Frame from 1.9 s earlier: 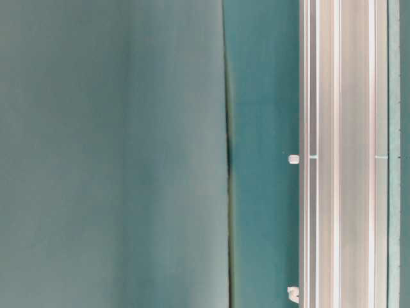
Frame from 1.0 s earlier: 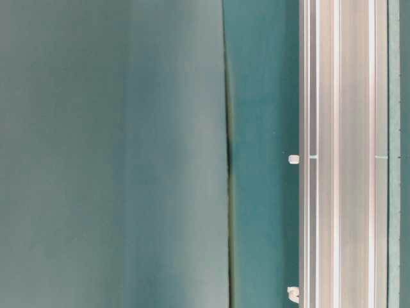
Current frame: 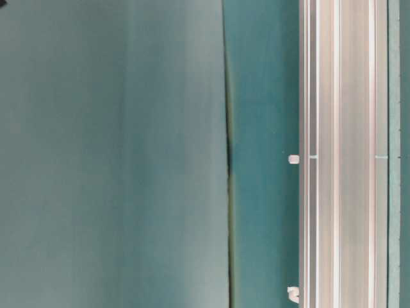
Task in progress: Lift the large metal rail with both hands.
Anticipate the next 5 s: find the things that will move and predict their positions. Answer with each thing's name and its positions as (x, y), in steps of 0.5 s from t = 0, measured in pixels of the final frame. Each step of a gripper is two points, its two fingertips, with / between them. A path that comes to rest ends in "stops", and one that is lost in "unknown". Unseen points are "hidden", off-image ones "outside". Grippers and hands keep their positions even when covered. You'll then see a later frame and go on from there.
large aluminium rail: (343, 157) (343, 157) (343, 157) (343, 157) (343, 157) (343, 157) (343, 157) (343, 157) (316, 157) (239, 157) (139, 164)

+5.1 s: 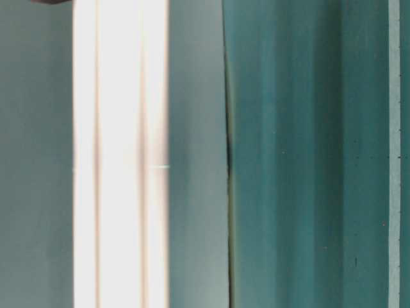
large aluminium rail: (121, 165) hidden hidden hidden (10, 166) (130, 164) (228, 163) (285, 163) (314, 161) (333, 157) (342, 156)
right gripper: outside outside outside outside outside outside (224, 2)/(219, 6) (269, 3)/(263, 9) (303, 2)/(296, 8) (323, 1)/(314, 5) (331, 0)/(322, 3)

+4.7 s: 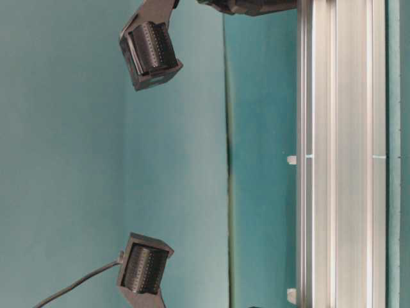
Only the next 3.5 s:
right gripper: (331, 1)/(322, 4) (332, 0)/(322, 3) (333, 0)/(323, 2) (333, 0)/(324, 2) (324, 0)/(317, 2) (252, 0)/(248, 6) outside outside

